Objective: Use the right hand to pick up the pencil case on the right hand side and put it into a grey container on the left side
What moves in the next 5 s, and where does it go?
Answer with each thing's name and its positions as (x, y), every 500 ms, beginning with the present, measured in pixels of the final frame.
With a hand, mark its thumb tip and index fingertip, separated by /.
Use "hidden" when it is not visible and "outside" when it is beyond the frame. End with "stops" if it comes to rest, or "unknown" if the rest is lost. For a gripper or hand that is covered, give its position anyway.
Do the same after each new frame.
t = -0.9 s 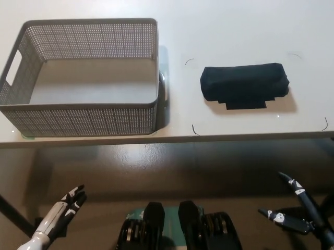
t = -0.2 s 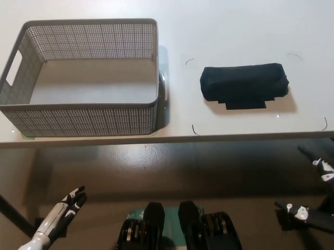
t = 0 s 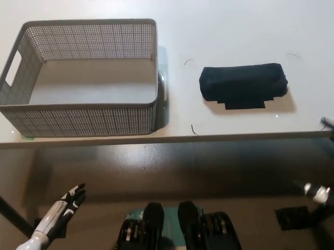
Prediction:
black fabric pencil case: (244, 82) (244, 82) (244, 82) (244, 82) (244, 82) (244, 82) (244, 82) (243, 82) (244, 81) (249, 79) (250, 76)
left hand: (85, 195)/(83, 184) (85, 196)/(86, 183) (85, 202)/(86, 189) (86, 207)/(88, 194) (88, 208)/(89, 194) (89, 209)/(90, 194) (89, 209)/(90, 194) (89, 208)/(92, 191) stops
right hand: (294, 182)/(322, 120) (277, 111)/(311, 39) (242, 74)/(254, 19) (250, 70)/(260, 29) (249, 70)/(259, 34) (235, 78)/(242, 43) (220, 94)/(226, 64) (216, 99)/(222, 70) (220, 95)/(222, 71) (229, 84)/(230, 67) (230, 73)/(236, 56)

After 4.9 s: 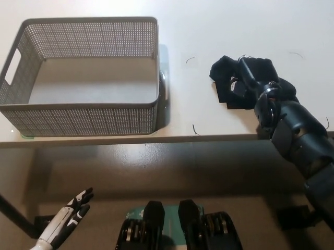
black fabric pencil case: (252, 80) (242, 60) (176, 17) (100, 14) (86, 30) (67, 78) (62, 102) (62, 111) stops
left hand: (89, 205)/(92, 189) (89, 207)/(92, 191) (89, 210)/(91, 194) (90, 210)/(92, 194) (91, 210)/(94, 192) (92, 209)/(94, 192) (93, 209)/(95, 192) (94, 210)/(96, 192) (94, 210)/(96, 193) (94, 213)/(95, 197) (92, 212)/(93, 196)
right hand: (232, 79)/(238, 63) (220, 48)/(228, 30) (147, 0)/(158, 0) (71, 3)/(83, 0) (66, 19)/(72, 2) (69, 57)/(72, 8) (80, 67)/(83, 6) (110, 76)/(119, 14) (170, 100)/(192, 45) (238, 145)/(269, 94) (244, 192)/(276, 162)

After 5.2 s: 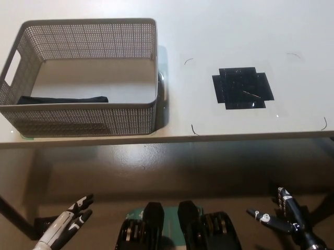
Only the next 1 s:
left hand: (91, 211)/(92, 195) (82, 212)/(84, 197) (82, 207)/(85, 192)
right hand: (247, 210)/(279, 189) (244, 204)/(276, 182) (244, 204)/(276, 181)

